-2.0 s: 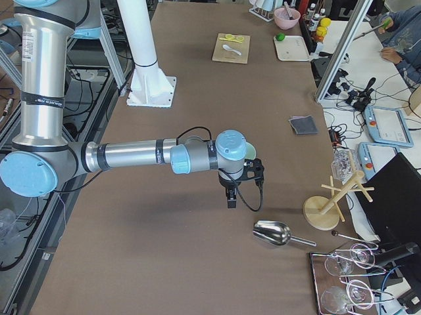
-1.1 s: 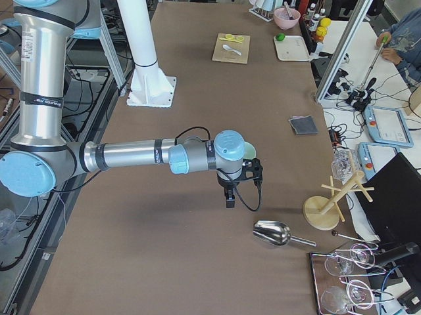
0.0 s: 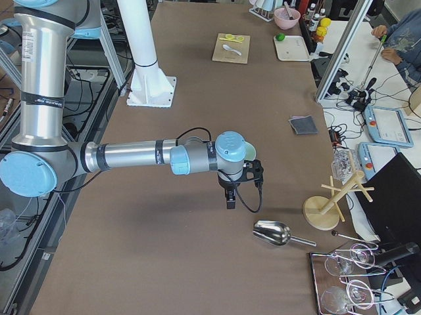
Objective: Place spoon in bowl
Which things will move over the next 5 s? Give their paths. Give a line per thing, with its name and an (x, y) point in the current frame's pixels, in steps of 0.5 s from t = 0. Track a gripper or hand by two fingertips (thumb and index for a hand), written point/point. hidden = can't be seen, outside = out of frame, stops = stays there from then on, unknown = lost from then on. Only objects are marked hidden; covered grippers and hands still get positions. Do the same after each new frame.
pale green bowl: (244, 155) (244, 155) (244, 155) (244, 155) (244, 155) (244, 155) (240, 129) (234, 107) (225, 95) (215, 83) (216, 81)
hand on the left: (380, 35)/(372, 33) (375, 40)/(367, 38) (372, 43)/(364, 41) stops
robot's left gripper: outside/(231, 1) outside/(233, 1) (239, 7)/(235, 12) (239, 19)/(235, 24) (238, 28)/(233, 33) (235, 32)/(230, 37) (233, 42)/(227, 47) (235, 46)/(229, 50) (236, 47)/(230, 51) (232, 51)/(232, 51) (237, 56)/(236, 56)
robot's right gripper: (228, 182)/(230, 204) (229, 180)/(232, 202) (229, 166)/(234, 185) (226, 154)/(231, 171) (237, 154)/(241, 171) (239, 156)/(241, 169) (239, 141)/(239, 143) (232, 110)/(232, 110) (219, 93)/(218, 93) (210, 86)/(210, 86) (211, 86)/(211, 86)

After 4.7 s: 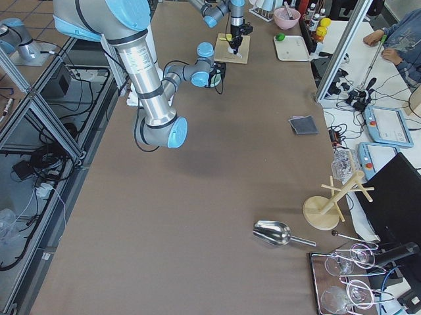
pale green bowl: (211, 78) (220, 83) hidden hidden hidden (222, 85) stops
white spoon: (234, 51) (234, 57) hidden hidden hidden (226, 88) stops
robot's left gripper: (234, 53)/(234, 53) (237, 58)/(237, 58) (231, 68)/(231, 68) (232, 77)/(231, 78) (239, 69)/(237, 73) (257, 37)/(252, 43) (259, 6)/(253, 12) outside outside stops
robot's right gripper: (208, 85)/(208, 85) (216, 88)/(216, 89) (223, 88)/(222, 94) (227, 97)/(226, 111) (231, 103)/(230, 117) (239, 123)/(240, 138) (242, 152)/(245, 170) (234, 175)/(238, 195) (231, 182)/(235, 204) (230, 186)/(234, 208) (229, 187)/(233, 209)

